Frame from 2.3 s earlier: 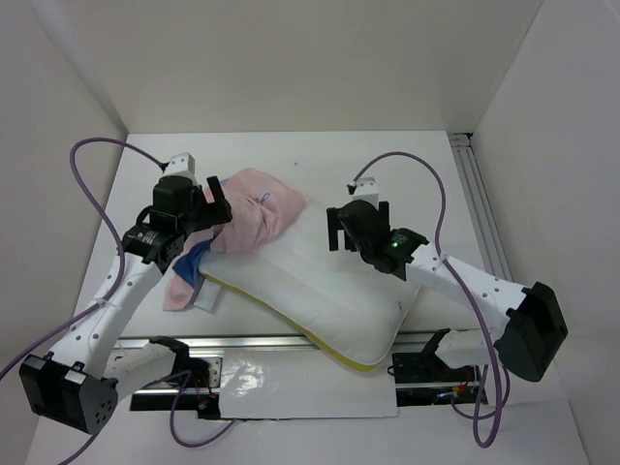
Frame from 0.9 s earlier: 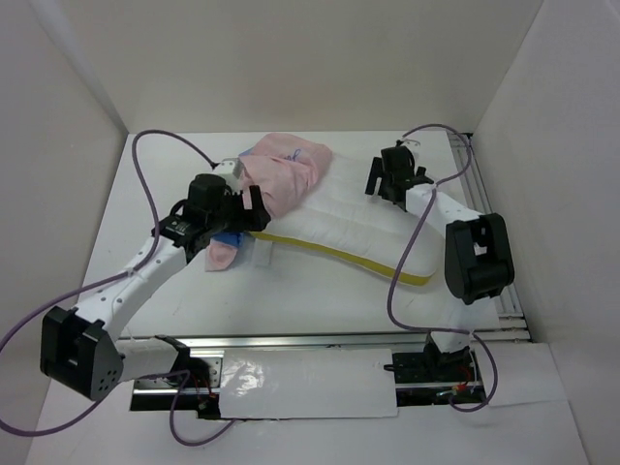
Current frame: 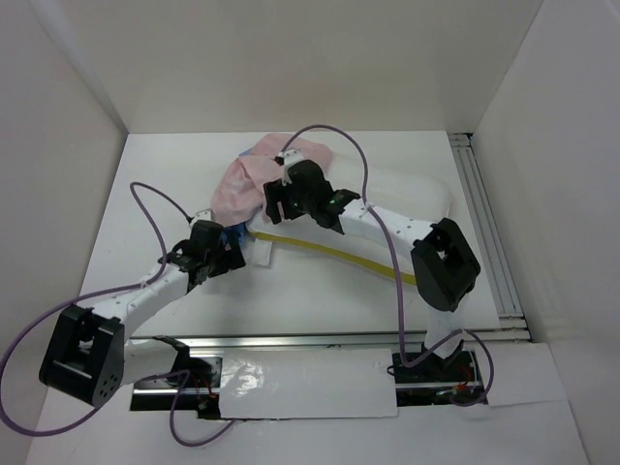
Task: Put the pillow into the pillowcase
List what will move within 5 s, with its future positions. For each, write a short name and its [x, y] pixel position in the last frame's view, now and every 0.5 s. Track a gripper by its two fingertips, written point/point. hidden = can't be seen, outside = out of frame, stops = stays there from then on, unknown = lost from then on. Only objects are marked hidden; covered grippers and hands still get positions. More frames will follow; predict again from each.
pink and blue pillowcase: [267, 187] [267, 186] [263, 176] [302, 152] [321, 120] [301, 80] [281, 41] [276, 185] [272, 216] [270, 213] [259, 208]
robot's left gripper: [212, 268]/[241, 259] [221, 253]/[233, 248] [207, 229]/[207, 229] [99, 121]/[99, 121] [77, 109]/[77, 109] [135, 136]/[135, 136] [76, 44]/[76, 44] [146, 192]/[146, 192] [136, 210]/[136, 210] [140, 210]/[140, 210] [116, 198]/[130, 184]
robot's right gripper: [268, 211]/[290, 202] [275, 197]/[278, 196] [290, 176]/[290, 176] [409, 50]/[409, 50] [426, 39]/[426, 39] [360, 81]/[360, 81] outside [350, 222]/[359, 219] [345, 212]/[376, 211] [352, 154]/[382, 159] [355, 167]/[377, 171]

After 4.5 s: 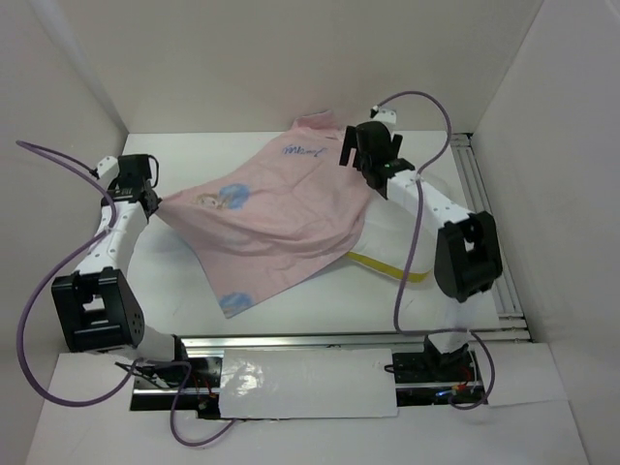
white pillow with yellow edge: [350, 210] [340, 208] [337, 208] stops
pink and blue pillowcase: [271, 213] [260, 208] [256, 210] [254, 211] [254, 211] [258, 195] [264, 150] [252, 135] [222, 108] [221, 147] [228, 206]
robot's left gripper: [141, 211]/[141, 211] [117, 197]/[128, 187] [136, 215]/[161, 195] [222, 280]/[251, 272] [231, 293]/[250, 288] [227, 273]/[227, 273] [111, 146]/[111, 146] [75, 58]/[75, 58] [81, 33]/[81, 33] [16, 66]/[16, 66] [106, 249]/[107, 244]
robot's right gripper: [350, 155]/[381, 160] [356, 167]/[379, 171] [343, 166]/[360, 168] [344, 166]/[358, 168] [347, 165]/[353, 166] [350, 154]/[350, 154] [392, 84]/[392, 84] [433, 20]/[433, 20] [351, 22]/[351, 22] [336, 96]/[336, 96] [265, 294]/[268, 289]

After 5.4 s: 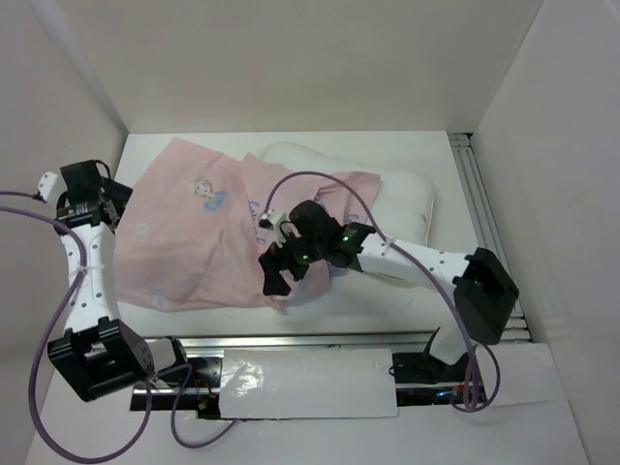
white pillow with yellow edge: [335, 208] [335, 208] [336, 208] [362, 196] [405, 172] [424, 149] [441, 124] [354, 104] [301, 149] [383, 200] [415, 225]
pink and blue pillowcase: [229, 228] [229, 228] [229, 228] [232, 227] [236, 227] [235, 230] [238, 232] [234, 235] [212, 240] [207, 237] [213, 232]
robot's left gripper: [107, 229]/[122, 197] [250, 204]/[281, 204] [287, 241]/[310, 249] [286, 245]/[286, 245] [296, 257]/[296, 257] [298, 257]/[304, 259] [258, 226]/[277, 228] [230, 223]/[246, 218] [160, 241]/[173, 229] [170, 239]/[187, 226] [218, 215]/[239, 211]
robot's right gripper: [264, 291]/[279, 269] [361, 202]/[393, 204] [408, 226]/[436, 241] [421, 225]/[421, 225] [466, 171]/[466, 171] [459, 127]/[459, 127] [480, 84]/[480, 84] [352, 38]/[352, 38] [361, 96]/[361, 96] [402, 158]/[437, 160] [334, 197]/[365, 193]

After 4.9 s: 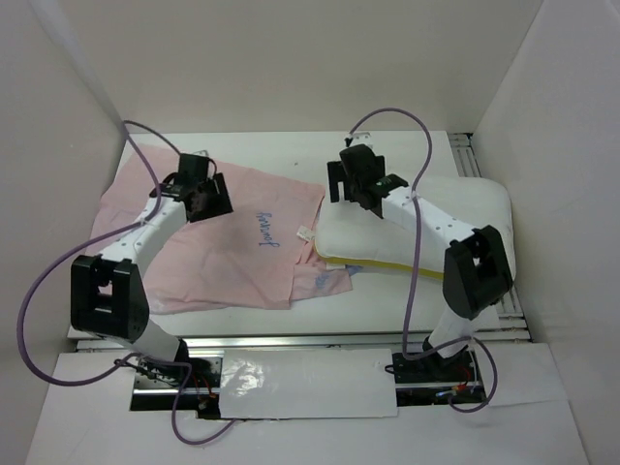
white pillow with yellow edge: [415, 225] [415, 225] [416, 225] [424, 220] [434, 217] [436, 220] [436, 220] [426, 229] [402, 244] [388, 238] [377, 225]
pink and blue pillowcase: [213, 232] [213, 232] [213, 232] [213, 232] [213, 232] [213, 232] [213, 232] [211, 232] [206, 232] [203, 233] [199, 235]
robot's left gripper: [206, 216]/[228, 209] [259, 234]/[279, 236] [275, 241]/[296, 244] [289, 235]/[310, 238] [291, 234]/[311, 237] [299, 211]/[319, 215] [305, 205]/[308, 206] [298, 195]/[298, 195] [302, 185]/[302, 185] [296, 196]/[296, 196] [295, 197]/[295, 197]
robot's right gripper: [338, 192]/[369, 188] [328, 198]/[358, 199] [326, 203]/[352, 203] [359, 191]/[359, 191] [371, 198]/[371, 198] [376, 197]/[376, 197] [377, 197]/[377, 197] [362, 210]/[362, 210] [325, 249]/[325, 249] [318, 239]/[318, 239] [298, 242]/[298, 242]

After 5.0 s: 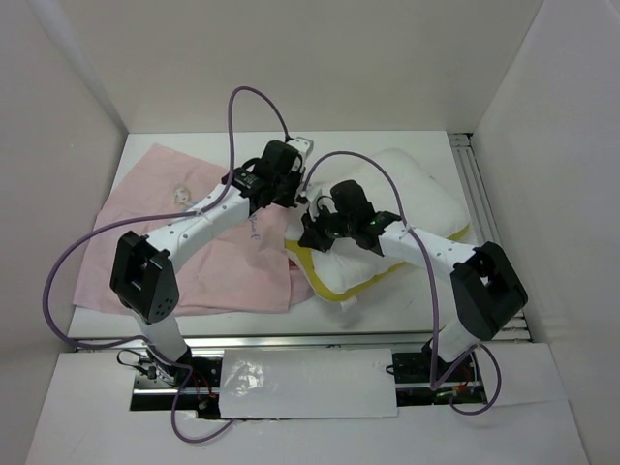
white pillow with yellow edge: [378, 226] [363, 221] [358, 217] [358, 210] [358, 210] [358, 210] [358, 204] [355, 195] [344, 193] [338, 196] [337, 198]
pink and blue pillowcase: [199, 235] [198, 235] [195, 228] [193, 217] [192, 216] [192, 216] [192, 215] stops
robot's left gripper: [295, 198]/[295, 198] [289, 193]/[289, 193] [293, 199]/[293, 199] [282, 196]/[300, 200] [245, 252]/[263, 251] [260, 253]/[274, 252] [268, 241]/[268, 241] [279, 242]/[279, 242] [276, 250]/[276, 250] [275, 250]/[275, 250] [260, 240]/[284, 242]
robot's right gripper: [299, 242]/[299, 242] [305, 247]/[305, 247] [281, 228]/[281, 228] [284, 218]/[311, 204] [307, 258]/[332, 238] [302, 290]/[319, 266] [309, 262]/[309, 262] [291, 234]/[291, 234] [279, 227]/[279, 227] [259, 239]/[260, 239] [265, 232]/[290, 224]

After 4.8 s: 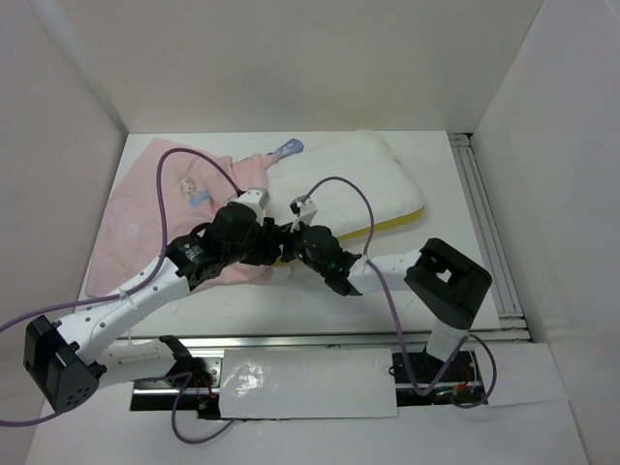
white pillow with yellow edge: [337, 198] [337, 199] [337, 199] [342, 211] [349, 224] [352, 227] [352, 227] [352, 225] [353, 223] [354, 222] [346, 221]
pink and blue pillowcase: [187, 214] [187, 215] [187, 215] [192, 213] [199, 211] stops
robot's left gripper: [265, 249]/[281, 251] [263, 218]/[292, 216] [228, 204]/[255, 197] [251, 201]/[275, 201] [266, 196]/[292, 200] [273, 188]/[301, 193] [224, 231]/[255, 226] [233, 281]/[260, 277] [246, 271]/[267, 268] [255, 264]/[260, 263] [269, 262]/[269, 262]
robot's right gripper: [257, 242]/[279, 233] [283, 205]/[311, 198] [340, 170]/[367, 167] [350, 198]/[375, 198] [354, 220]/[382, 218] [317, 213]/[340, 201] [286, 269]/[303, 241] [296, 264]/[302, 255] [298, 255]/[299, 254] [297, 254]/[298, 253] [289, 241]/[290, 240]

